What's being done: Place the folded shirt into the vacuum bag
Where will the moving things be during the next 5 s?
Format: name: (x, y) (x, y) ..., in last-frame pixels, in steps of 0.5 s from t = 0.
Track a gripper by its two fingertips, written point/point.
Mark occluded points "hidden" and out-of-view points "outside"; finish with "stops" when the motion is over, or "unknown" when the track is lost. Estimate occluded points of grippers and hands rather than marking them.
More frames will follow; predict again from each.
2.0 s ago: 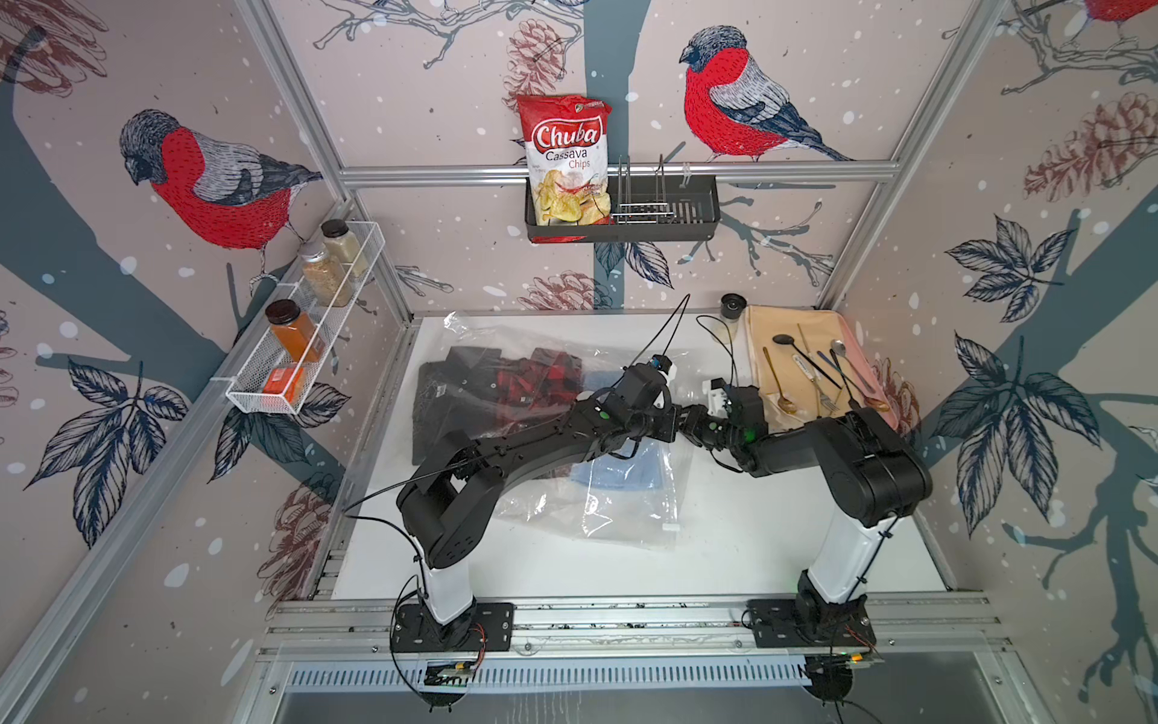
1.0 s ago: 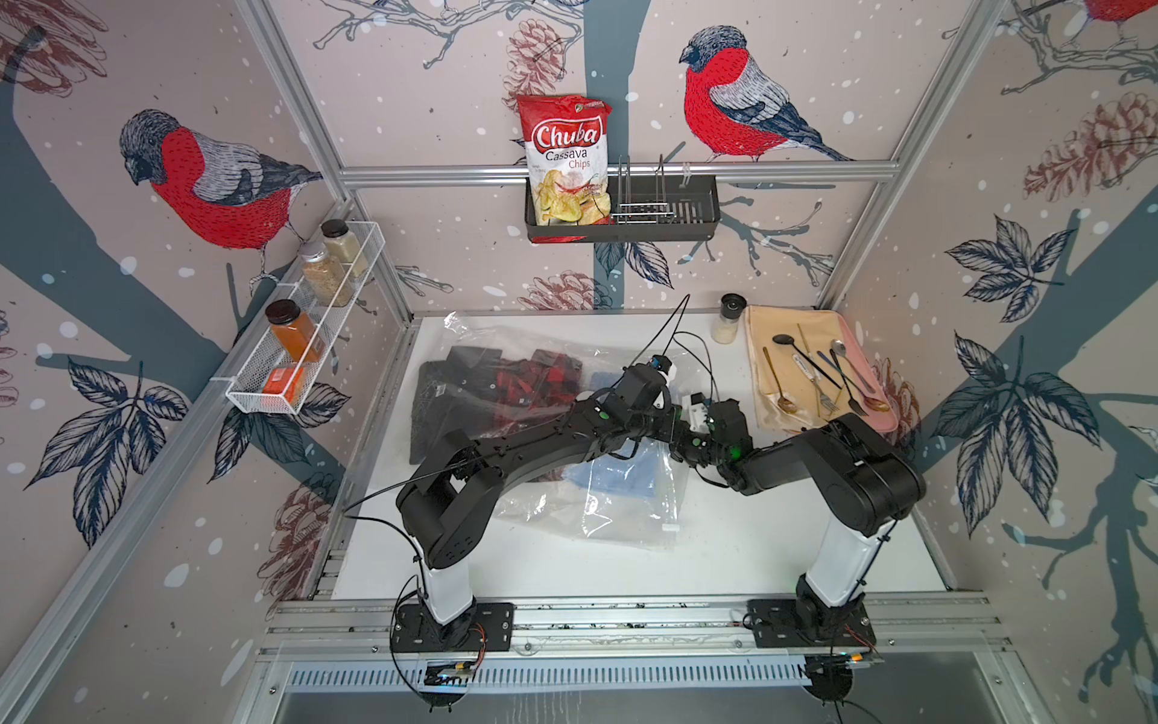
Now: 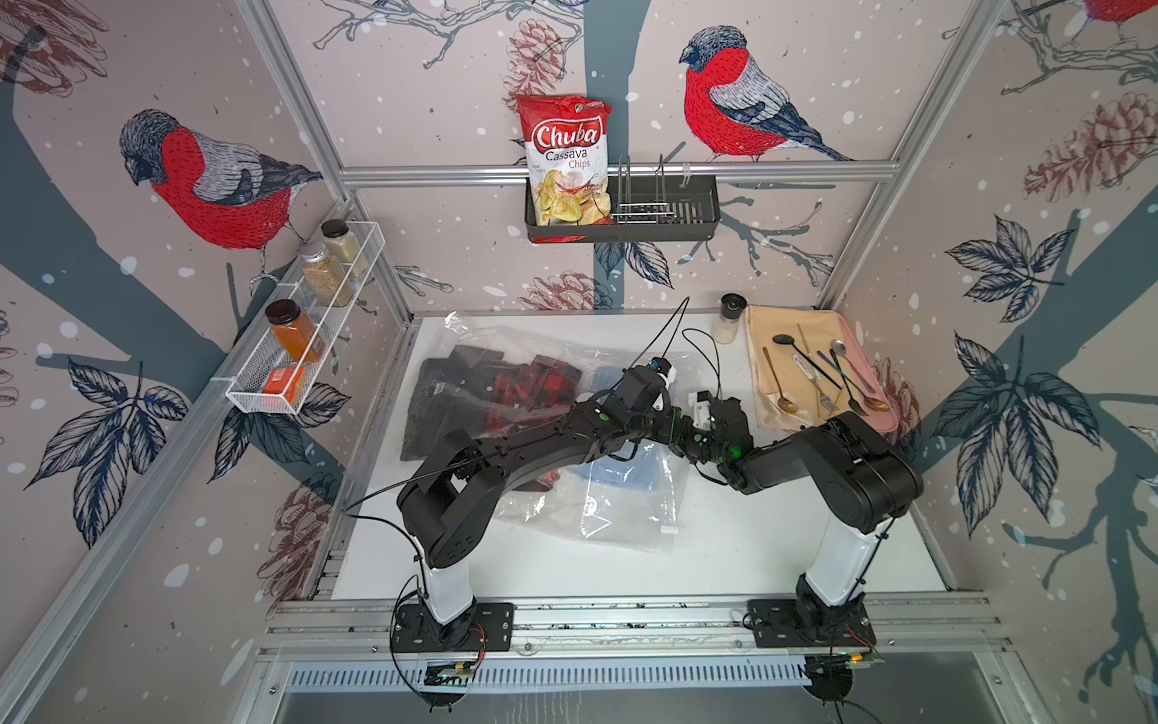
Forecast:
clear vacuum bag: (546, 429) (548, 429) (550, 432) (550, 434) (550, 434) (550, 434) (561, 427) (582, 426) stops
folded light blue shirt: (619, 433) (620, 430) (624, 429) (624, 428) (624, 427) (624, 427) (633, 416) (651, 409) stops
folded red plaid shirt: (530, 422) (530, 422) (530, 423) (530, 424) (530, 424) (530, 424) (537, 420) (562, 420) stops
folded dark grey shirt: (451, 405) (451, 405) (451, 405) (451, 405) (451, 405) (451, 405) (460, 407) (476, 413) stops
robot's left gripper: (677, 419)/(679, 419) (678, 413)/(688, 416) (653, 407)/(679, 411) (595, 402)/(621, 400) (550, 419)/(578, 412) (471, 395)/(502, 379) (447, 408)/(477, 391) (482, 380)/(513, 367) (495, 385)/(523, 373) (483, 380)/(512, 364) (496, 443)/(524, 423)
robot's right gripper: (653, 429)/(654, 430) (706, 415)/(719, 430) (705, 384)/(721, 396) (653, 403)/(669, 412) (688, 413)/(704, 423) (631, 423)/(646, 426) (639, 435)/(652, 441) (673, 392)/(688, 400) (687, 402)/(701, 412) (677, 379)/(694, 387) (642, 399)/(658, 404)

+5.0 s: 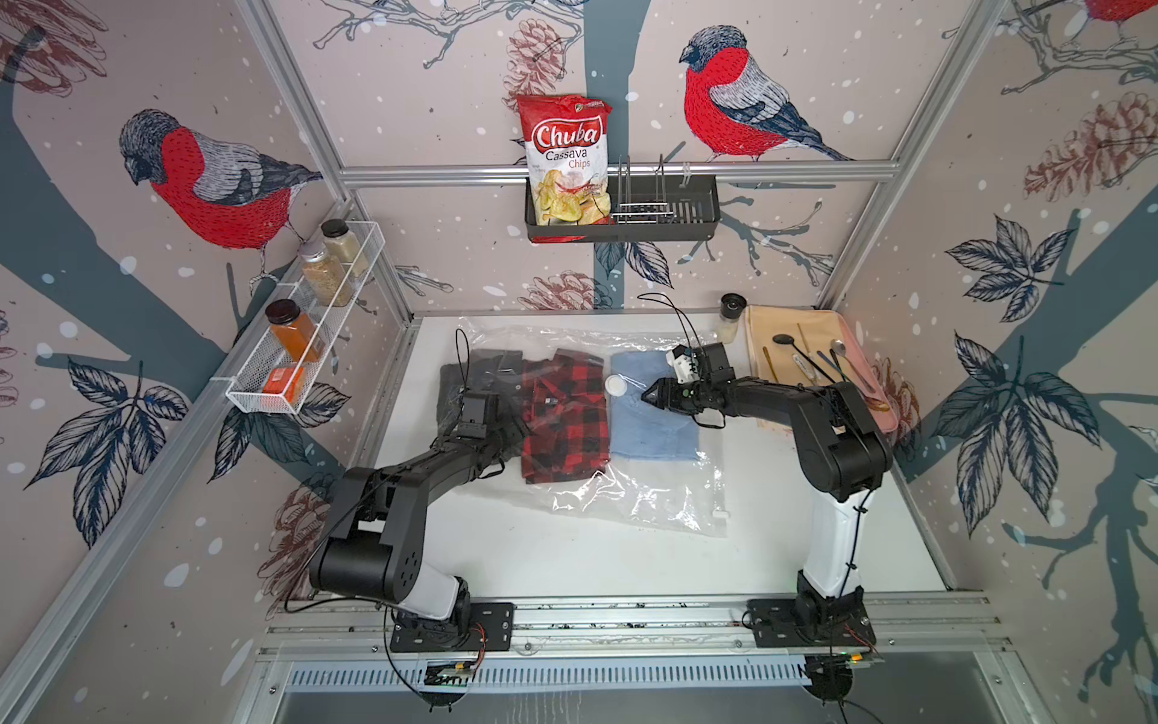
clear vacuum bag: (584, 424) (589, 428) (593, 433) (610, 429) (618, 424) (618, 423) (617, 421) stops
folded light blue shirt: (653, 407) (643, 430) (632, 452) (633, 467) (641, 459) (643, 457) stops
folded red plaid shirt: (565, 418) (569, 409) (573, 400) (593, 389) (604, 384) stops
folded dark grey shirt: (480, 407) (507, 381) (535, 354) (578, 329) (591, 324) stops
robot's left gripper: (496, 443)/(524, 423) (489, 392)/(513, 374) (494, 410)/(521, 394) (544, 370)/(570, 361) (547, 366)/(575, 358) (504, 409)/(541, 392) (490, 478)/(524, 453) (493, 516)/(523, 487) (516, 530)/(532, 507) (530, 514)/(531, 512) (534, 490)/(535, 488)
robot's right gripper: (642, 399)/(658, 404) (625, 453)/(643, 453) (628, 425)/(646, 428) (644, 456)/(661, 459) (649, 435)/(667, 440) (597, 473)/(613, 471) (592, 493)/(605, 493) (592, 489)/(603, 490) (597, 488)/(611, 487) (599, 485)/(615, 479) (592, 510)/(599, 503)

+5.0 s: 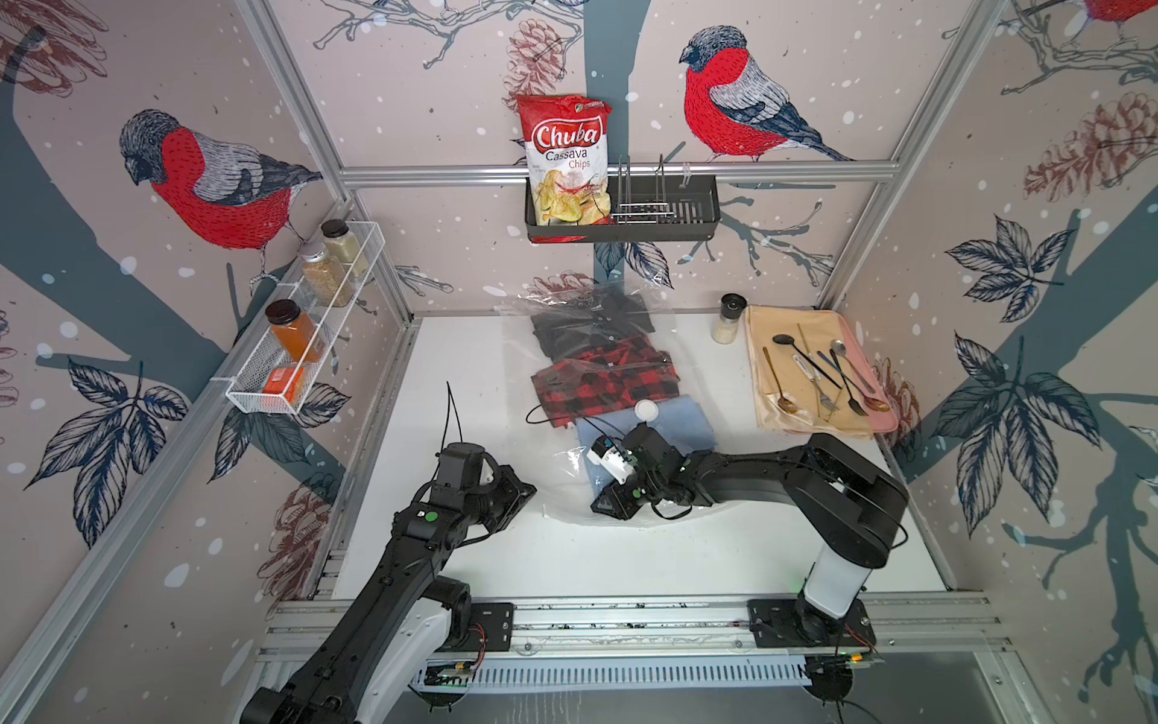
robot's left gripper: (534, 490)/(535, 488) (534, 478)/(535, 476) (532, 476)/(533, 474) (531, 470)/(532, 468) (517, 445)/(543, 426) (561, 397)/(584, 411) (586, 400)/(597, 415) (588, 407)/(591, 412) (591, 409)/(591, 410) (586, 400)/(586, 401) (582, 402)/(582, 402)
robot's right gripper: (592, 509)/(599, 503) (589, 504)/(604, 486) (563, 513)/(584, 481) (560, 492)/(564, 487) (586, 455)/(587, 454) (599, 444)/(599, 443) (599, 442)/(600, 441) (602, 440)/(602, 440) (600, 441)/(600, 441) (594, 432)/(602, 422) (590, 419)/(597, 410)

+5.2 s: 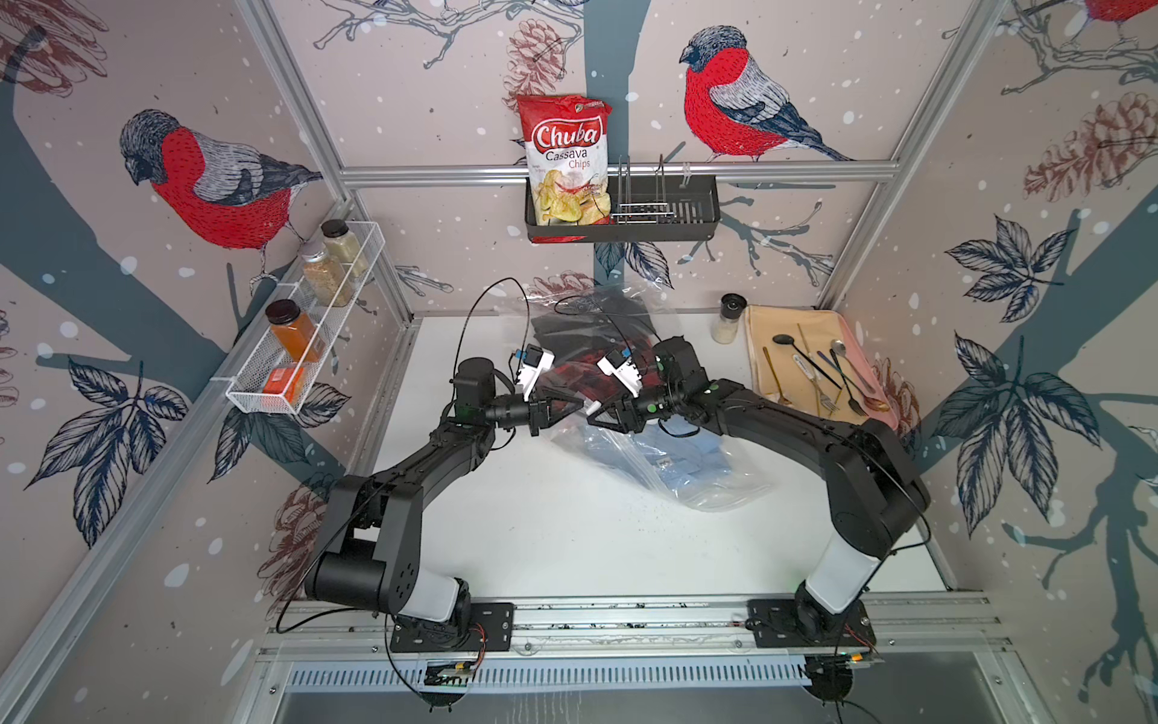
clear vacuum bag: (626, 398) (626, 398) (624, 396) (619, 391) (612, 384) (600, 379) (594, 378) (588, 378) (582, 380) (576, 382) (571, 384)
folded light blue shirt: (662, 453) (662, 453) (661, 449) (657, 438) (650, 424) (631, 417) (617, 418) (603, 420) (594, 425) (585, 429) (576, 433)
folded red plaid shirt: (612, 384) (612, 384) (612, 383) (610, 381) (606, 378) (596, 377) (589, 377) (583, 378) (577, 379) (571, 380) (566, 380)
robot's left gripper: (582, 402)/(582, 403) (582, 403)/(582, 404) (579, 400)/(579, 400) (561, 384)/(562, 384) (546, 370)/(546, 370) (524, 363)/(525, 363) (511, 350)/(511, 349) (498, 344)/(499, 344) (489, 342)/(489, 342) (478, 343)/(478, 343) (472, 341)/(472, 340)
robot's right gripper: (588, 420)/(593, 413) (587, 415)/(588, 414) (587, 414)/(588, 412) (596, 413)/(598, 411) (607, 413)/(608, 411) (614, 421)/(616, 419) (617, 426)/(619, 424) (621, 433)/(623, 431) (626, 443)/(628, 442) (629, 454)/(631, 453) (634, 463)/(637, 461)

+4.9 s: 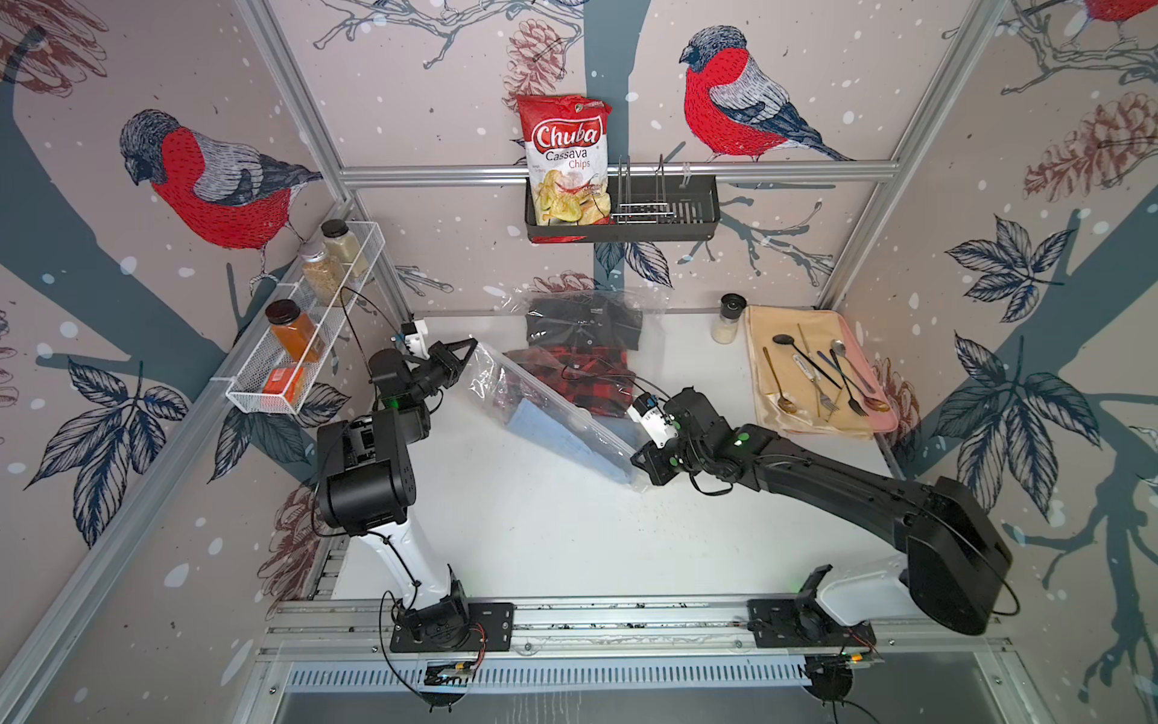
clear vacuum bag: (572, 384) (568, 384) (566, 386) (564, 388) (561, 393) (555, 414) (555, 427) (563, 427) (571, 427) stops
folded light blue shirt: (577, 433) (572, 434) (569, 436) (565, 438) (562, 442) (559, 451) (560, 457) (567, 460) (575, 463) stops
robot's left gripper: (473, 341)/(473, 340) (466, 345)/(467, 344) (465, 347)/(466, 346) (463, 348)/(464, 347) (455, 357)/(457, 350) (412, 349)/(431, 332) (494, 387)/(517, 374) (532, 452)/(556, 442) (547, 452)/(573, 445) (493, 405)/(538, 397) (431, 425)/(477, 410)
robot's right gripper: (634, 462)/(637, 460) (632, 468)/(635, 466) (632, 472)/(634, 470) (631, 477)/(633, 475) (631, 446)/(647, 438) (628, 417)/(646, 414) (598, 404)/(616, 405) (616, 419)/(635, 422) (633, 398)/(665, 403) (694, 377)/(733, 376) (795, 401)/(840, 421)

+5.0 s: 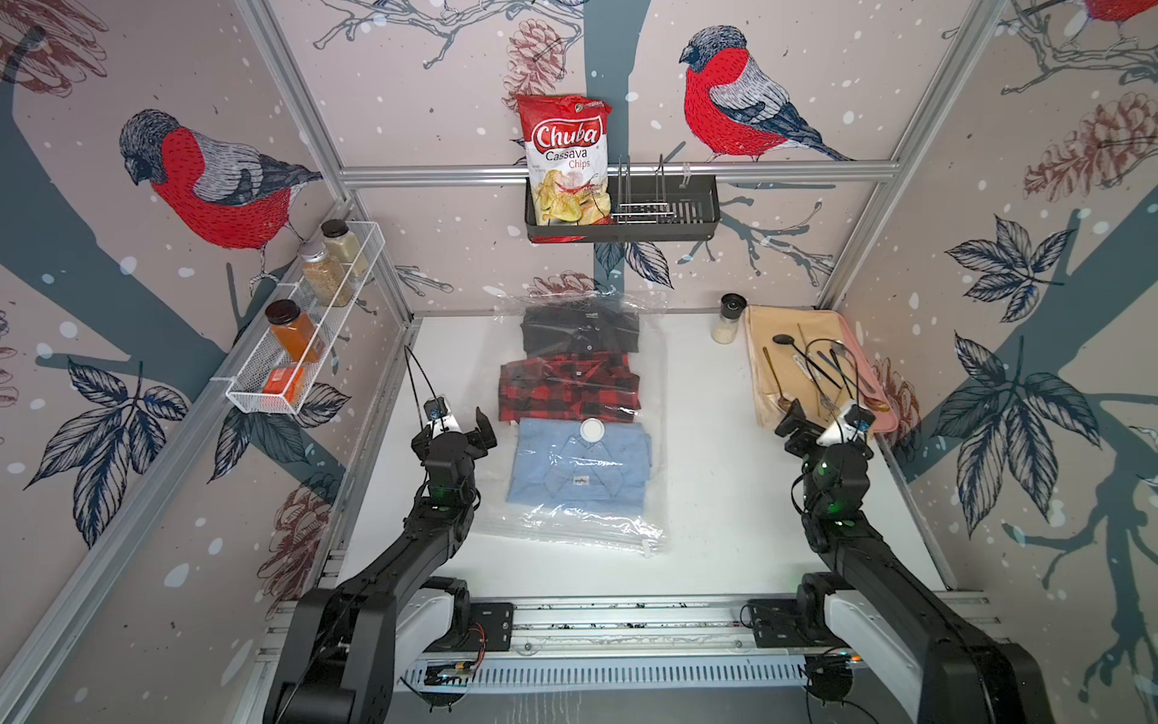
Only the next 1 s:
robot's right gripper: (794, 401)/(840, 421) (807, 418)/(849, 444) (787, 397)/(833, 414)

